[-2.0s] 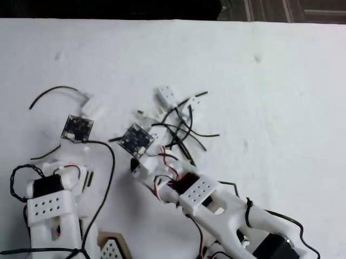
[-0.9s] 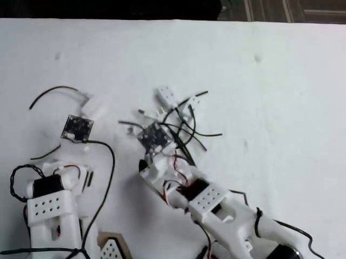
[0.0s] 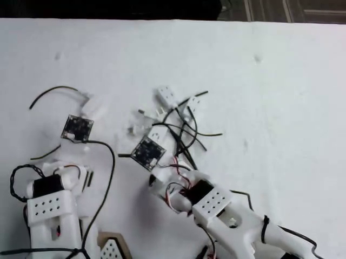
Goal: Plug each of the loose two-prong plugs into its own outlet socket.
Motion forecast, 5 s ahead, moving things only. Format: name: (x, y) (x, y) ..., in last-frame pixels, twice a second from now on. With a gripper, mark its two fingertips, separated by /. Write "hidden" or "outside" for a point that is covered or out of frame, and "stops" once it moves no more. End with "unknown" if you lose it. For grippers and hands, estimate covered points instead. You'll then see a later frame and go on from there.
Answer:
white plug with black lead: hidden (161, 178) (161, 176) (162, 175) (159, 178) (160, 183) (151, 172) (119, 128) (117, 86) hidden hidden
white socket with black lead: hidden hidden hidden (166, 173) (164, 173) (163, 175) (154, 162) (122, 112) (117, 75) hidden hidden
left gripper: (79, 163)/(83, 163) (79, 163)/(83, 163) (86, 164)/(102, 173) (98, 165)/(123, 181) (124, 168)/(152, 183) (146, 177)/(164, 190) (140, 167)/(155, 175) (107, 127)/(125, 132) (105, 88)/(123, 91) (106, 81)/(131, 86) (124, 84)/(152, 94)
right gripper: (152, 178)/(164, 168) (156, 183)/(168, 172) (179, 169)/(195, 162) (201, 155)/(221, 152) (220, 145)/(242, 145) (224, 143)/(246, 144) (224, 143)/(246, 144) (224, 143)/(246, 144) (223, 145)/(245, 145) (223, 145)/(245, 145) (228, 144)/(251, 145)

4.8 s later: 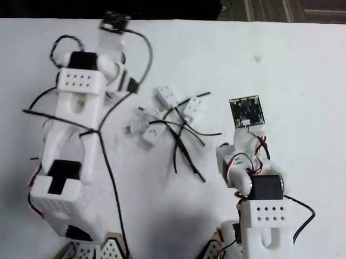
white socket with black lead: (193, 108) (193, 108) (193, 109) (193, 110) (186, 106) (173, 99) (150, 118) (136, 146) (129, 166) (127, 170) (127, 170)
white socket with black lead: (167, 97) hidden hidden hidden hidden hidden (175, 98) stops
left gripper: (106, 81)/(136, 87) (150, 89)/(176, 104) (165, 96)/(187, 109) (180, 103)/(197, 115) (179, 100)/(195, 110) (166, 90)/(184, 99) (143, 110)/(161, 122) (128, 142)/(143, 155) (120, 163)/(135, 178) (102, 160)/(126, 174) (74, 158)/(103, 161)
right gripper: (223, 145)/(245, 145) (236, 143)/(259, 145) (243, 141)/(265, 145) (249, 140)/(272, 145) (251, 139)/(274, 145) (251, 139)/(274, 145) (251, 139)/(274, 145) (246, 140)/(269, 144) (241, 141)/(263, 144) (228, 143)/(250, 144) (195, 146)/(215, 142)

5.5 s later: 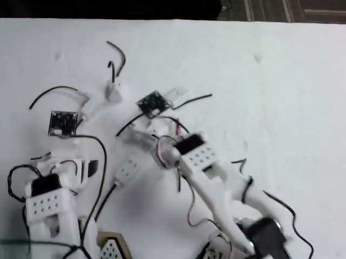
white plug with black lead: (141, 133) (142, 132) (144, 131) hidden hidden hidden hidden (227, 146) (232, 149) (232, 149) hidden
right gripper: (152, 152)/(169, 139) (149, 150)/(161, 137) (166, 140)/(176, 130) (194, 142)/(206, 132) (200, 157)/(213, 147) (208, 155)/(221, 149) (216, 148)/(230, 149) (223, 143)/(237, 149) (226, 143)/(238, 152) (226, 145)/(237, 154) (221, 150)/(233, 153)

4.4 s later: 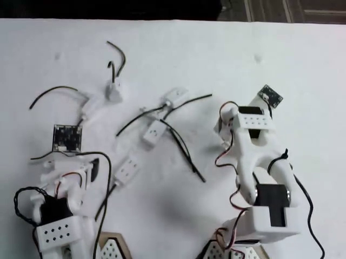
white plug with black lead: (232, 149) hidden hidden hidden hidden (223, 158) (223, 156) (223, 154) (224, 152) (218, 158) (214, 162)
right gripper: (227, 144)/(238, 154) (222, 149)/(234, 153) (217, 155)/(230, 153) (211, 160)/(227, 152) (219, 162)/(227, 151) (226, 163)/(228, 151) (227, 162)/(226, 148) (227, 159)/(225, 146) (227, 157)/(223, 143) (217, 159)/(226, 152) (207, 159)/(225, 160)

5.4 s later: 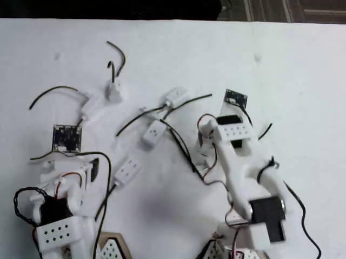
white plug with black lead: (211, 162) (212, 165) (219, 162) (229, 156) (233, 157) (236, 161) (237, 160) (237, 161) (225, 153) (216, 153) (215, 157)
right gripper: (204, 156)/(221, 162) (206, 158)/(221, 164) (213, 158)/(227, 160) (222, 157)/(235, 150) (227, 160)/(239, 151) (231, 167)/(242, 156) (231, 164)/(243, 155) (231, 162)/(244, 154) (220, 156)/(232, 148) (209, 155)/(222, 147) (208, 157)/(221, 150)

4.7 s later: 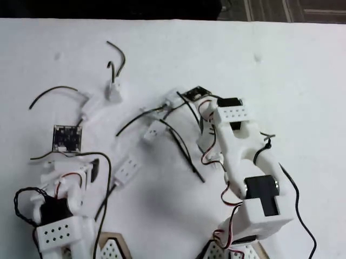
white plug with black lead: (215, 156) (215, 157) (212, 160) (209, 162) (206, 165) (207, 168) (205, 170) (206, 167) (212, 161) (214, 158) (213, 158)
right gripper: (208, 157)/(221, 149) (208, 157)/(222, 150) (207, 160)/(219, 153) (206, 163)/(217, 155) (204, 167)/(214, 158) (206, 174)/(215, 163) (200, 180)/(211, 165) (200, 175)/(212, 162) (206, 165)/(218, 155) (208, 162)/(220, 153) (208, 163)/(219, 152)

